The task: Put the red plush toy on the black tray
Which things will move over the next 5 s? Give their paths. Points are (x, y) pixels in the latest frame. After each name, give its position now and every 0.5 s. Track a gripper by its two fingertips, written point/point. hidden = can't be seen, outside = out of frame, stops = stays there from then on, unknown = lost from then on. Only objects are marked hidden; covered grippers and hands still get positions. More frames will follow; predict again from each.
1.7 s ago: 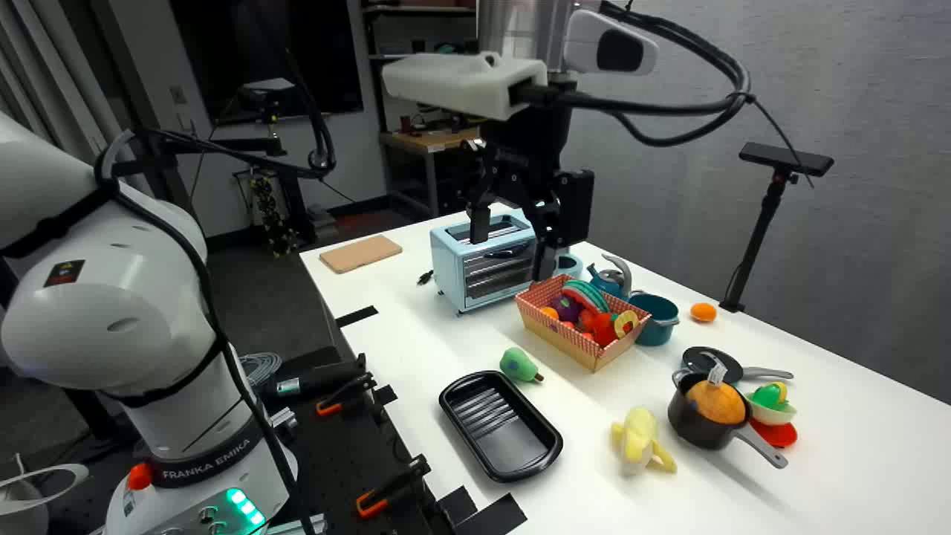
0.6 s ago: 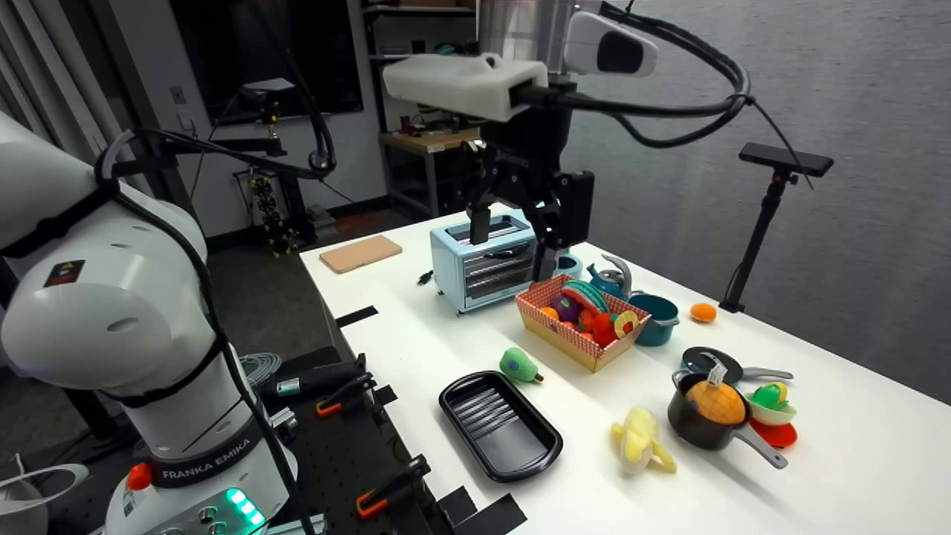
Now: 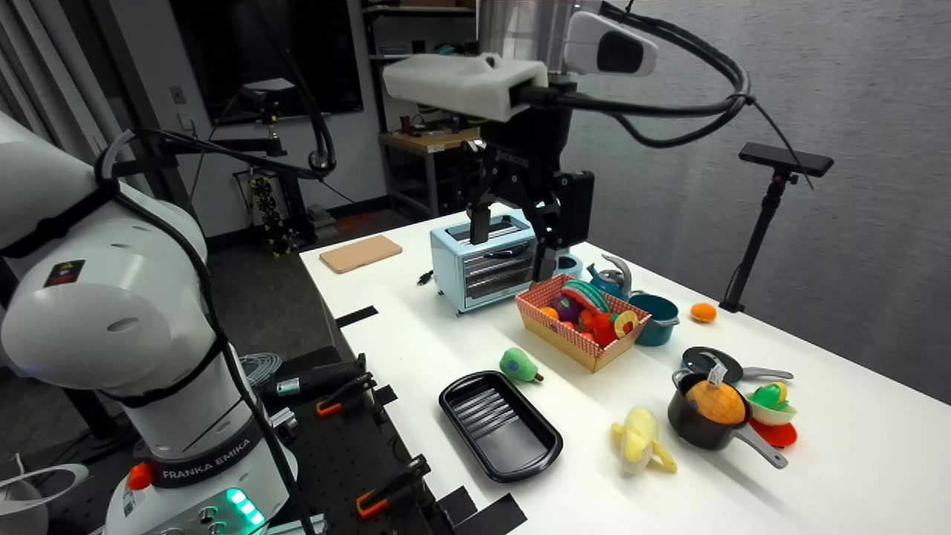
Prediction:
gripper: (541, 279)/(483, 246) (541, 279)/(483, 246) (541, 279)/(483, 246) (546, 277)/(487, 245) (551, 275)/(491, 244) (550, 270)/(491, 240) (608, 230)/(538, 207) (681, 260)/(598, 230) (628, 249)/(576, 232) (606, 244)/(564, 230) (576, 233)/(538, 225)

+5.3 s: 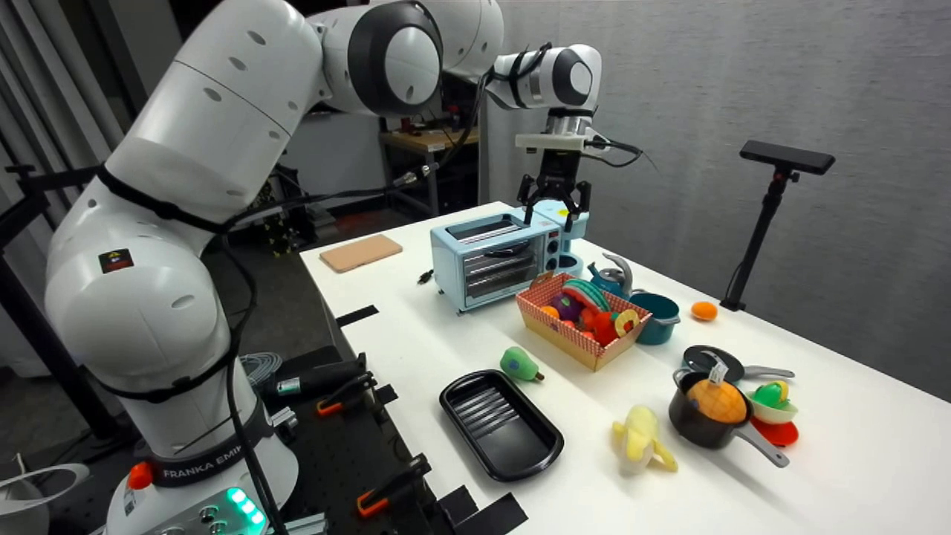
gripper: (568, 233)/(531, 226) (570, 234)/(533, 227) (567, 222)/(529, 217) (587, 229)/(549, 225) (598, 253)/(559, 248) (596, 272)/(557, 266) (596, 278)/(557, 272) (597, 278)/(558, 271) (615, 276)/(578, 274) (621, 292)/(584, 291) (613, 312)/(577, 310)

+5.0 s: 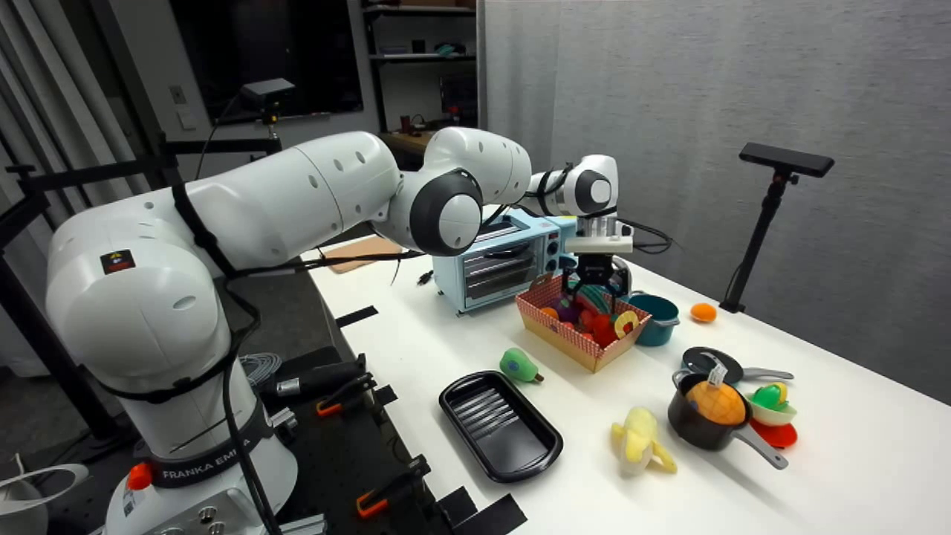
red plush tomato: (602, 328) (602, 328) (602, 328) (602, 328) (603, 330) (605, 333) (600, 331) (600, 331) (596, 321) (594, 304) (593, 286)
plush watermelon slice: (584, 299) (584, 299) (584, 299) (584, 299) (585, 299) (587, 300) (585, 300) (585, 300) (572, 294) (567, 292) (561, 290)
gripper: (613, 312)/(577, 310) (622, 319)/(588, 318) (628, 323)/(594, 322) (630, 326)/(594, 325) (633, 328)/(592, 326) (628, 332)/(597, 330) (615, 335)/(608, 335) (613, 334)/(612, 334) (607, 317)/(606, 317) (603, 303)/(602, 303) (603, 285)/(602, 285)

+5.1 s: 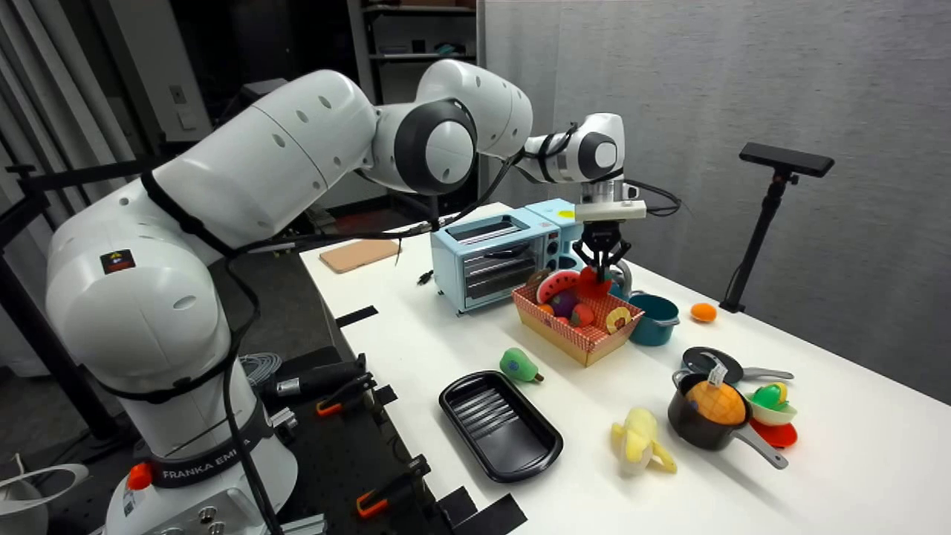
red plush tomato: (593, 284) (585, 271) (571, 275) (545, 301) (512, 337) (475, 388) (478, 406) (502, 420) stops
gripper: (602, 282)/(601, 282) (594, 268)/(593, 268) (579, 270)/(578, 270) (559, 297)/(558, 297) (523, 334)/(522, 334) (485, 369)/(468, 365) (483, 379)/(441, 368) stops

